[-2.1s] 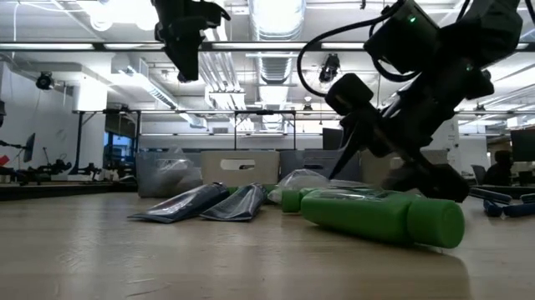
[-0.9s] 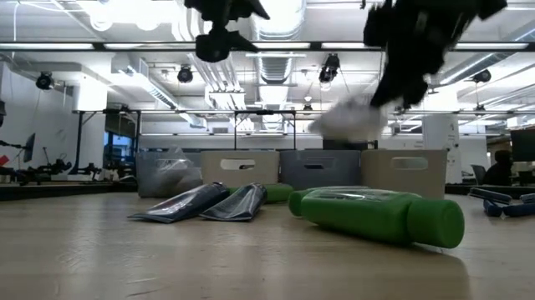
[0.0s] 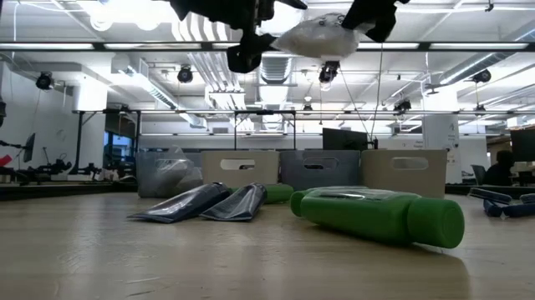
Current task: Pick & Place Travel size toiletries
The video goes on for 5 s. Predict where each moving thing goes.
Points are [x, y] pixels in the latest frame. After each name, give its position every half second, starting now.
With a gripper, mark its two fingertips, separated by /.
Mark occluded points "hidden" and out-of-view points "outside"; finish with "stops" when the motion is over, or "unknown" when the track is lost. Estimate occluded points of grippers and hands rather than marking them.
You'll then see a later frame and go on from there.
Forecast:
clear bag of white cotton items: [318, 37] [314, 34] [319, 32] [319, 39] [311, 55] [273, 74] [201, 102] [181, 145] [179, 161] [176, 162] [173, 163]
robot's left gripper: [297, 44]/[304, 9] [300, 51]/[307, 17] [310, 47]/[314, 12] [312, 37]/[313, 21] [310, 42]/[310, 40] [268, 58]/[268, 57] [181, 96]/[182, 95] [181, 127]/[182, 127] [177, 160]/[178, 160] [173, 141]/[177, 140] [169, 141]/[175, 140]
robot's right gripper: [346, 30]/[346, 30] [343, 27]/[343, 27] [343, 26]/[343, 26] [343, 26]/[343, 26] [345, 26]/[345, 29] [375, 6]/[375, 28] [390, 33]/[398, 52] [388, 50]/[398, 70] stops

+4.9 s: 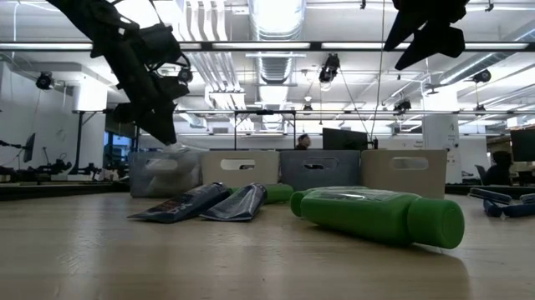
robot's left gripper: [170, 141]/[175, 139] [155, 145]/[160, 144] [159, 108]/[164, 105] [181, 69]/[185, 62] [213, 41]/[214, 29] [212, 95]/[217, 82] [202, 146]/[215, 127] [212, 130]/[229, 97] [204, 129]/[228, 95] [179, 120]/[205, 93] [194, 95]/[210, 64]
robot's right gripper: [387, 52]/[398, 69] [386, 50]/[399, 71] [385, 48]/[400, 73] [384, 47]/[400, 73] [385, 49]/[400, 74] [381, 46]/[397, 72] [370, 30]/[385, 63] [371, 25]/[386, 61] [384, 27]/[399, 74] [397, 3]/[410, 60] [349, 17]/[373, 65]

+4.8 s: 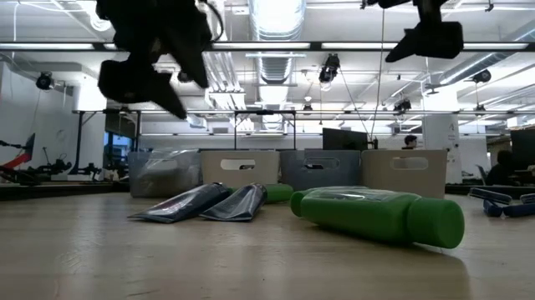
dark blue toothpaste tube: [185, 203] [185, 203] [185, 203] [185, 203] [185, 203] [184, 204] [183, 204] [195, 187] [217, 159] [239, 131] [248, 139]
robot's left gripper: [187, 114]/[207, 85] [181, 102]/[192, 77] [155, 116]/[160, 93] [156, 130]/[166, 106] [177, 155]/[197, 134] [188, 179]/[213, 167] [199, 191]/[226, 181] [188, 216]/[210, 212] [211, 178]/[226, 172] [249, 116]/[260, 111] [253, 139]/[263, 135]
robot's right gripper: [369, 12]/[388, 63] [349, 40]/[383, 90] [346, 49]/[386, 97] [372, 86]/[410, 115] [431, 110]/[446, 124] [458, 116]/[470, 126] [467, 113]/[486, 132] [463, 116]/[482, 133] [459, 116]/[479, 133] [448, 113]/[469, 131] [443, 112]/[467, 130]

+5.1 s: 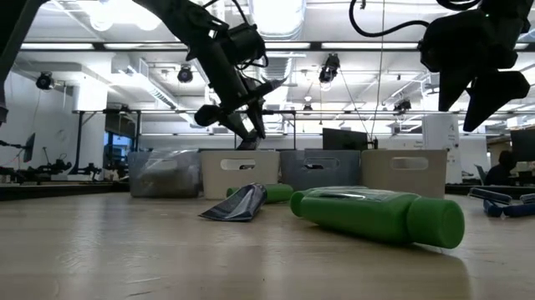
dark blue toothpaste tube: [238, 203] [238, 203] [238, 203] [238, 203] [238, 203] [238, 203] [239, 199] [239, 191] [244, 161] [251, 122] hidden
robot's left gripper: [251, 141]/[262, 137] [250, 144]/[265, 138] [263, 131]/[279, 121] [243, 133]/[268, 122] [232, 168]/[264, 157] [237, 169]/[271, 156] [231, 206]/[266, 197] [230, 222]/[260, 218] [264, 132]/[273, 129] [247, 137]/[254, 134] [252, 139]/[271, 130]
robot's right gripper: [443, 112]/[467, 130] [442, 111]/[466, 130] [441, 110]/[464, 129] [432, 113]/[454, 128] [445, 127]/[458, 138] [453, 138]/[465, 145] [454, 138]/[464, 145] [455, 137]/[466, 146] [454, 137]/[465, 145] [452, 136]/[468, 146] [450, 135]/[467, 146]

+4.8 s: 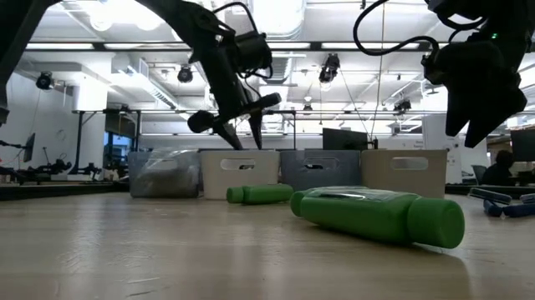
blue disposable razor: [523, 207] [523, 207] [523, 207] [523, 207] [522, 207] [518, 207] [515, 206] [518, 204] [498, 194] [457, 171] [416, 149]
blue disposable razor: [491, 203] [491, 203] [491, 203] [491, 203] [482, 203] [469, 203] stops
robot's left gripper: [244, 152]/[260, 147] [264, 99]/[282, 85] [246, 106]/[262, 94] [217, 91]/[227, 79] [198, 97]/[207, 83] [201, 95]/[209, 80] [202, 95]/[209, 82] [202, 95]/[209, 82] [203, 94]/[211, 81] [204, 93]/[212, 79] [217, 79]/[231, 60]
robot's right gripper: [450, 136]/[469, 146] [435, 126]/[451, 141] [472, 131]/[516, 152] [515, 169]/outside [533, 201]/outside [512, 200]/outside [508, 211]/outside [518, 213]/outside [533, 209]/outside [428, 115]/[430, 115] [405, 143]/[408, 144]

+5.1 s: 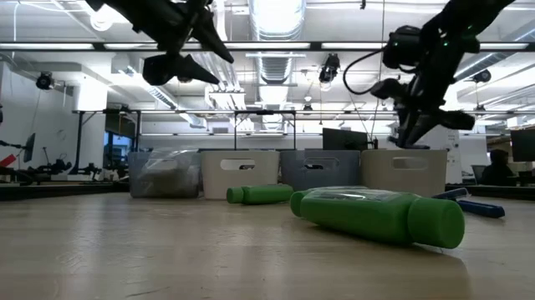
blue disposable razor: [408, 144] [403, 161] hidden hidden hidden hidden hidden hidden hidden hidden hidden
blue disposable razor: [469, 204] [469, 204] [469, 204] [469, 204] [469, 204] [480, 205] [465, 174] [432, 147] [400, 135] hidden hidden
robot's right gripper: [402, 147]/[405, 148] [387, 159]/[399, 163] [399, 125]/[419, 136] [439, 142]/[467, 150] [441, 185]/[473, 190] [461, 210]/[484, 211] [477, 203]/[479, 203] [397, 96]/[399, 97] [394, 136]/[398, 136] [389, 147]/[403, 150] [385, 138]/[403, 143]

